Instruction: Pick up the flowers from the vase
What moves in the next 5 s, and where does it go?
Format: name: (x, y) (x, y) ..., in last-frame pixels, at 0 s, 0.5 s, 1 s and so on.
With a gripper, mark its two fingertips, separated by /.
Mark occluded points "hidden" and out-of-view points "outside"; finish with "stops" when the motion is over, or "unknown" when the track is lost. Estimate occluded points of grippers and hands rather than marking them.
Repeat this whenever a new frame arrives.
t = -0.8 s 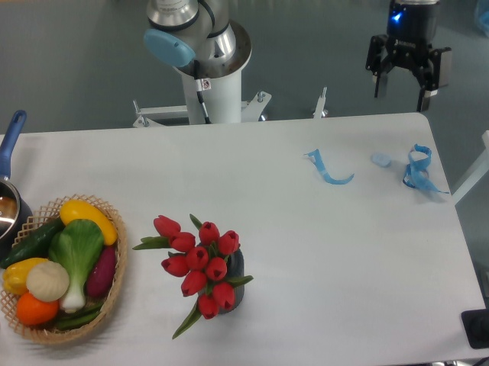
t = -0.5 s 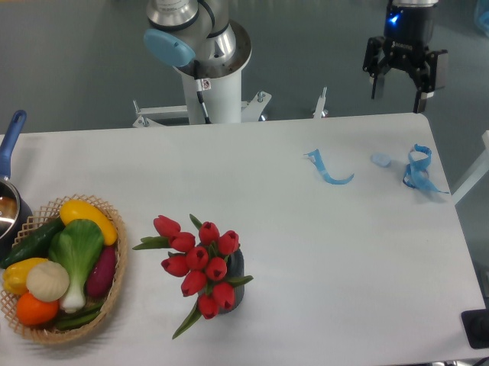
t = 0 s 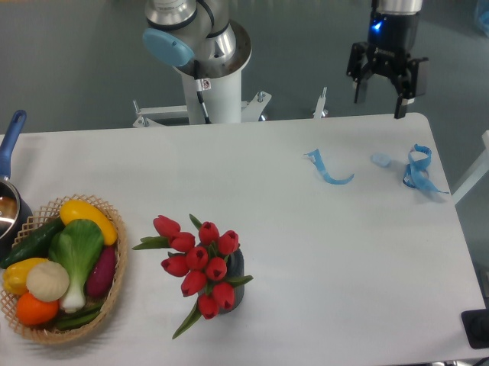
red tulip bouquet: (199, 266) (199, 266) (199, 266) (199, 266) (199, 266) (199, 266) (197, 266) (194, 259) (195, 242) (232, 225) (281, 207)
gripper: (396, 114)/(360, 101) (358, 139)/(316, 123) (295, 195)/(253, 172) (253, 253)/(214, 222) (233, 261)/(197, 228) (228, 273)/(193, 238) (216, 275)/(195, 255) (213, 270)/(203, 260) (208, 255)/(195, 245) (200, 231)/(185, 220) (208, 202)/(191, 191)

